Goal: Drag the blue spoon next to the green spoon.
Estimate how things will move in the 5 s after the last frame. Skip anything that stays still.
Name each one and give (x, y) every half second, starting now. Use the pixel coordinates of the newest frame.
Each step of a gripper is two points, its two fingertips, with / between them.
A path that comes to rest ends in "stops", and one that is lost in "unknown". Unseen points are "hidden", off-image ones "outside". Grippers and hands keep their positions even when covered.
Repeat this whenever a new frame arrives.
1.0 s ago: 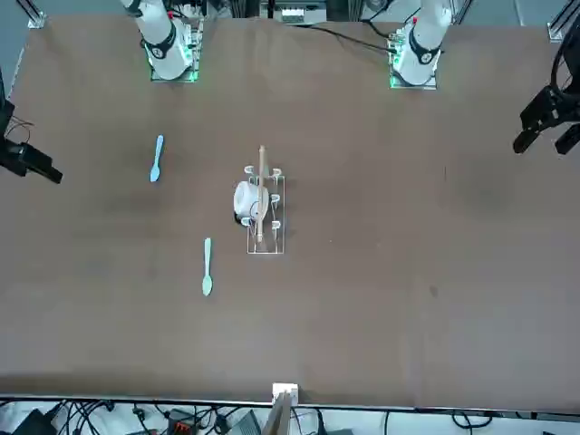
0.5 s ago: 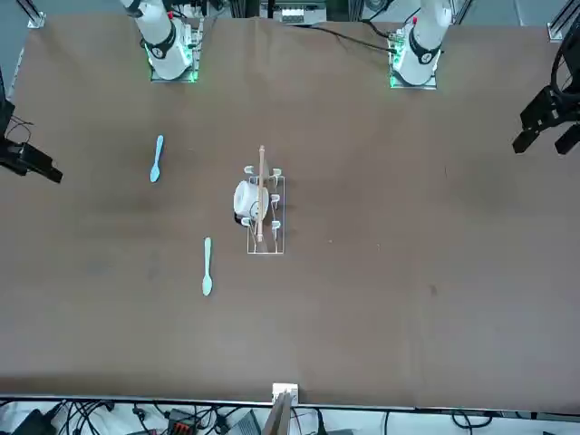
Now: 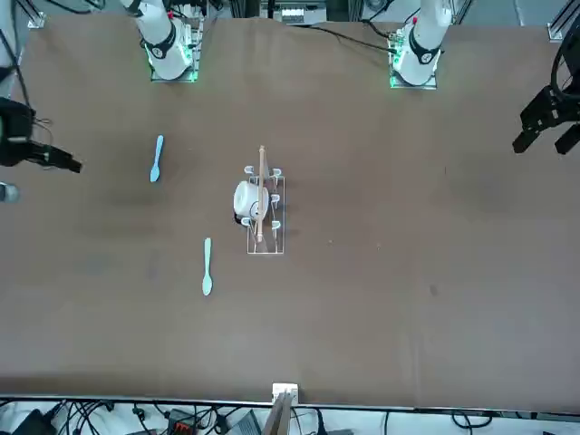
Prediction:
blue spoon: (157, 160) (157, 160) (157, 160) (157, 160) (157, 160) (157, 161) (157, 161) (157, 161) (158, 164) (158, 174) (150, 198)
left gripper: (79, 172)/(82, 165) (113, 180)/(115, 171) (148, 175)/(147, 161) (161, 168)/(162, 153) (164, 167)/(164, 153) (165, 167)/(165, 153) (163, 166)/(164, 154) (161, 166)/(163, 155) (161, 169)/(163, 158) (161, 178)/(162, 166) (154, 202)/(156, 188)

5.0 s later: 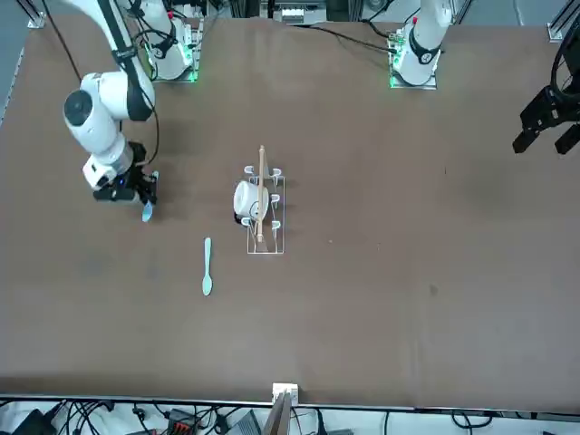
blue spoon: (150, 198) (150, 230) (155, 263) (168, 266) (181, 268) stops
left gripper: (154, 202)/(156, 188) (156, 234)/(156, 220) (161, 266)/(162, 255) (174, 268)/(175, 258) (187, 270)/(188, 262) (190, 272)/(190, 264) (185, 280)/(184, 269) (138, 266)/(138, 255) (56, 225)/(59, 217) (41, 160)/(43, 152) (63, 161)/(65, 153)

